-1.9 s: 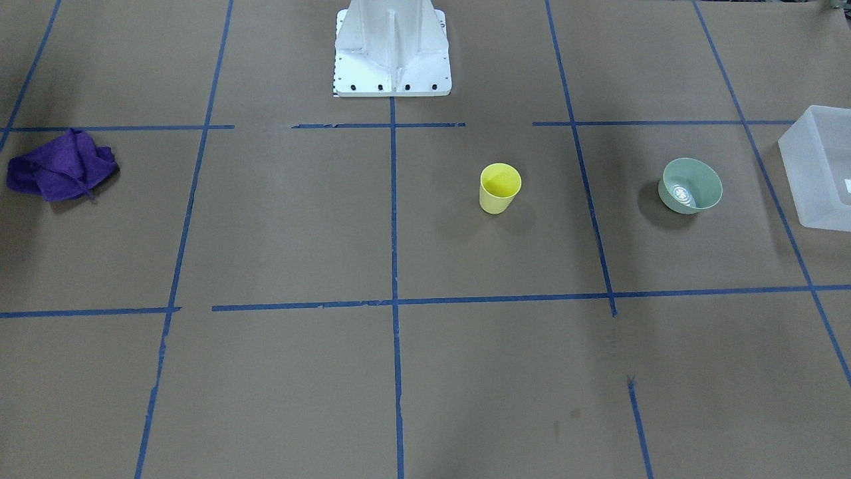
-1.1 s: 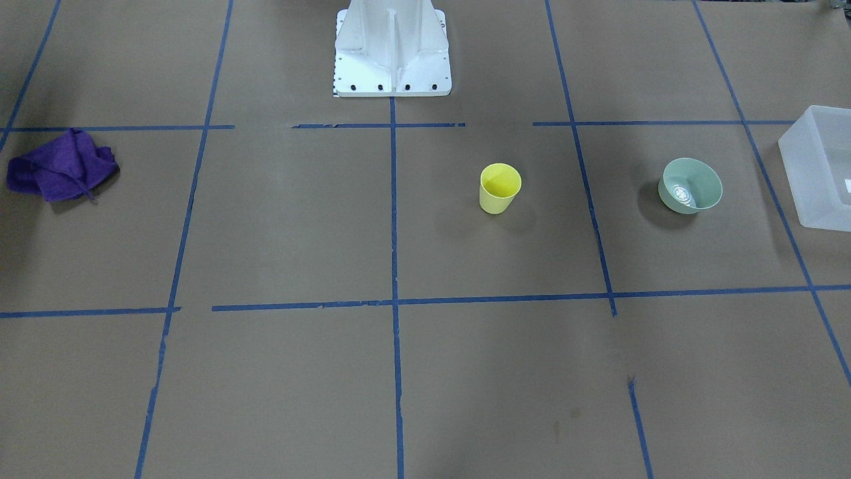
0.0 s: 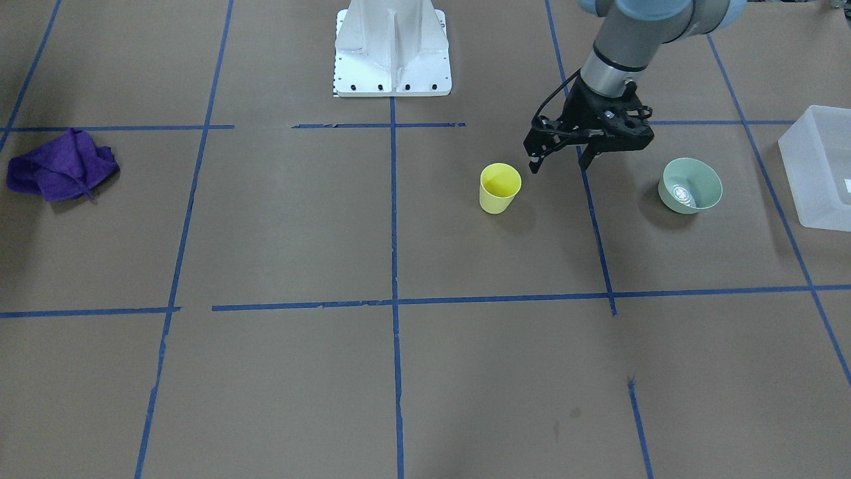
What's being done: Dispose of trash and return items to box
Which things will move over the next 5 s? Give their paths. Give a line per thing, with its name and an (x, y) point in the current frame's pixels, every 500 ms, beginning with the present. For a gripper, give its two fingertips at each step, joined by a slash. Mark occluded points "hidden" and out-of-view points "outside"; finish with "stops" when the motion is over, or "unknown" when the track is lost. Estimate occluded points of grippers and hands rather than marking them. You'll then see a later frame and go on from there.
yellow cup: (499, 188) (499, 188) (499, 187) (519, 187) (557, 189) (595, 191) (655, 190) (709, 188) (736, 186) hidden hidden
purple cloth: (61, 166) (61, 166) (61, 166) (61, 166) (61, 166) (61, 166) (61, 166) (61, 167) (61, 169) (55, 165) (45, 156)
robot's left gripper: (582, 170)/(536, 172) (541, 179)/(500, 184) (527, 179)/(496, 182) (511, 180)/(510, 181) (558, 183)/(556, 183) (610, 188)/(609, 188) (674, 193)/(672, 193) (751, 184)/(749, 184) (773, 184)/(771, 184) (775, 185)/(772, 185) (800, 187)/(798, 187)
robot's right gripper: outside outside outside outside outside outside (28, 159)/outside (80, 167)/(31, 169) (91, 167)/(46, 170) (74, 171)/(68, 171) (66, 166)/(62, 166)

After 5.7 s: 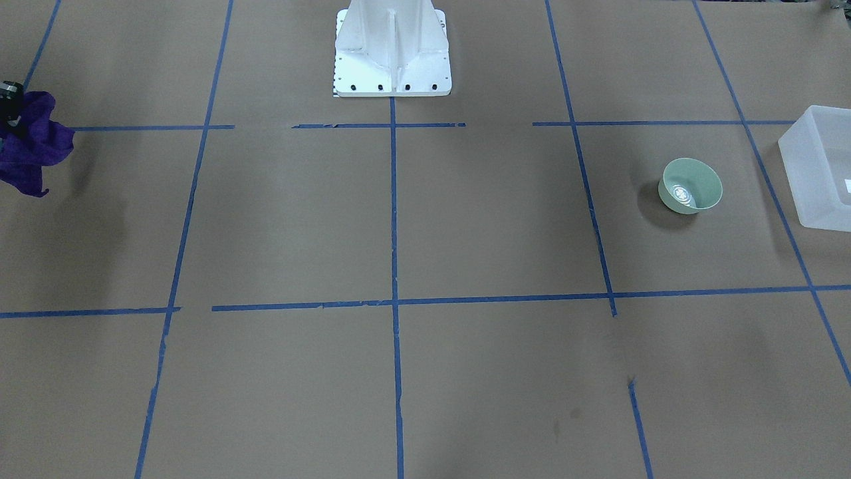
robot's left gripper: outside outside outside outside outside/(843, 164) outside outside/(818, 162) (792, 183)/(747, 174) (764, 187)/(721, 182) (732, 192)/(695, 187) (715, 193)/(698, 191)
robot's right gripper: (18, 140)/(13, 140) outside outside outside outside outside outside outside outside outside outside

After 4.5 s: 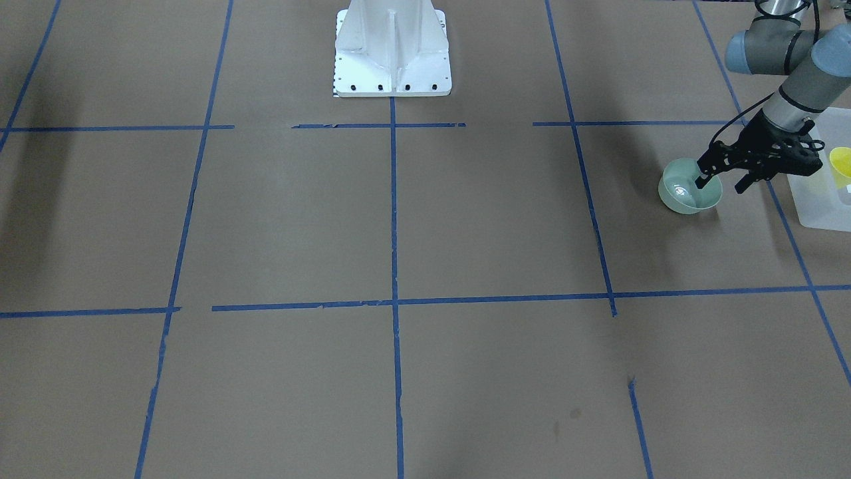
pale green bowl: (690, 185) (695, 176) (701, 166) (707, 157) (803, 183) hidden hidden hidden hidden hidden hidden
robot's left gripper: (733, 192)/(695, 187) (715, 193)/(698, 191) (692, 172)/(691, 172) (724, 169)/(722, 169) (830, 194)/(828, 193) outside outside outside outside outside outside

